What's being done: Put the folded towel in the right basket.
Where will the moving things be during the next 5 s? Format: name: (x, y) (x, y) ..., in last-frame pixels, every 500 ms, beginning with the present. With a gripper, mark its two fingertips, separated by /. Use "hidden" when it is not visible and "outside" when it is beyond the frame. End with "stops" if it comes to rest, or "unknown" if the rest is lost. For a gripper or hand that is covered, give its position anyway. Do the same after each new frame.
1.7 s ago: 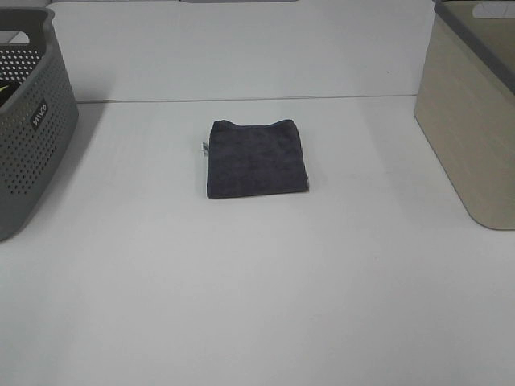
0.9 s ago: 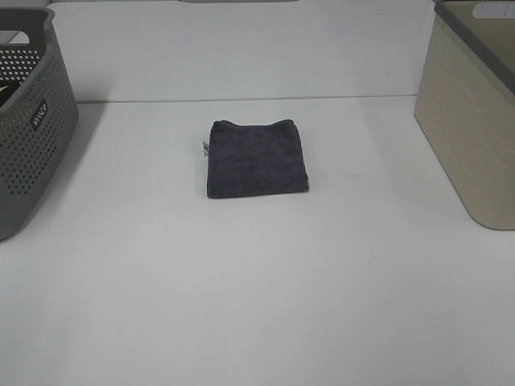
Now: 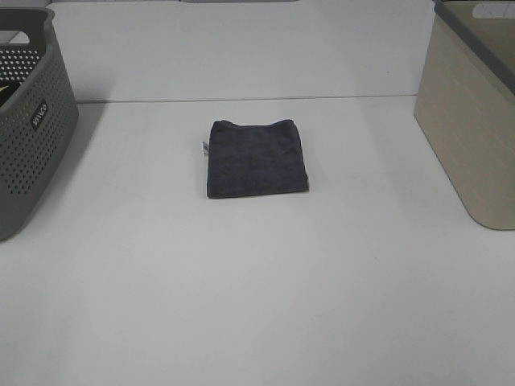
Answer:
black robot gripper: outside outside outside outside outside outside outside outside outside (326, 83)/(363, 86) (289, 130)/(323, 139)

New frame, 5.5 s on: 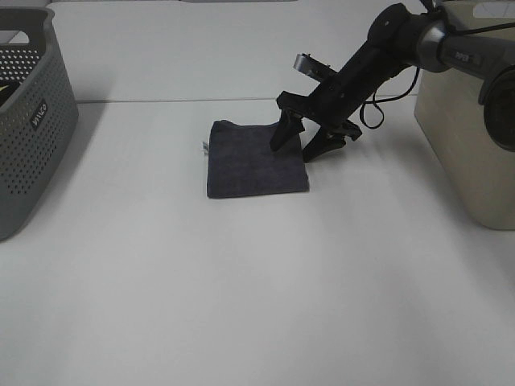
dark folded towel: (257, 159) (257, 159) (257, 159) (261, 148) (295, 95) (386, 42) (475, 10) hidden hidden hidden hidden
black robot gripper: (274, 150)/(306, 161) (282, 147)/(315, 153) (270, 152)/(303, 159) (280, 140)/(286, 138) (298, 66)/(303, 66) outside outside outside outside outside outside

